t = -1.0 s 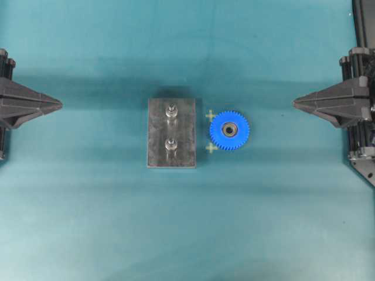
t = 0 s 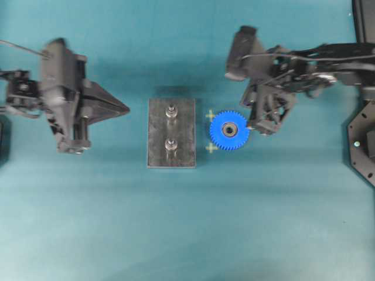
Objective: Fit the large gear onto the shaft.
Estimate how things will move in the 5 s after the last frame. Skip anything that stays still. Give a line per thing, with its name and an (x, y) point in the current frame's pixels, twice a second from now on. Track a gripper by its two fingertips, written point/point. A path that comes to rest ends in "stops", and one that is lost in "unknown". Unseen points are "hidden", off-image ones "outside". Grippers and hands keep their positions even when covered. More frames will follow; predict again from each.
large blue gear: (230, 131) (230, 131) (230, 131) (230, 131) (229, 127) (209, 109) (182, 99) (171, 107) (169, 109) (170, 109) (172, 107)
robot's left gripper: (134, 112)/(134, 113) (137, 114)/(137, 116) (133, 119)/(133, 121) (110, 127)/(109, 128) (104, 128)/(104, 129) stops
robot's right gripper: (243, 103)/(243, 103) (232, 123)/(234, 110) (228, 131)/(232, 105) (230, 131)/(234, 109) (230, 126)/(233, 109) (211, 104)/(216, 86) (179, 93)/(184, 75) (169, 102)/(174, 84) (170, 104)/(175, 87) (172, 103)/(177, 86) (175, 101)/(180, 84)

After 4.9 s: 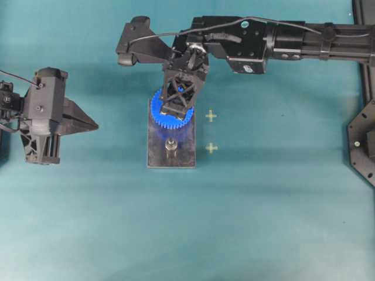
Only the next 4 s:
robot's right gripper: (175, 103)/(180, 86) (174, 103)/(180, 82) (173, 106)/(181, 80) (155, 111)/(163, 85) (165, 113)/(172, 86) (174, 124)/(180, 97) (171, 115)/(177, 88) (171, 110)/(178, 82) (163, 126)/(169, 101)

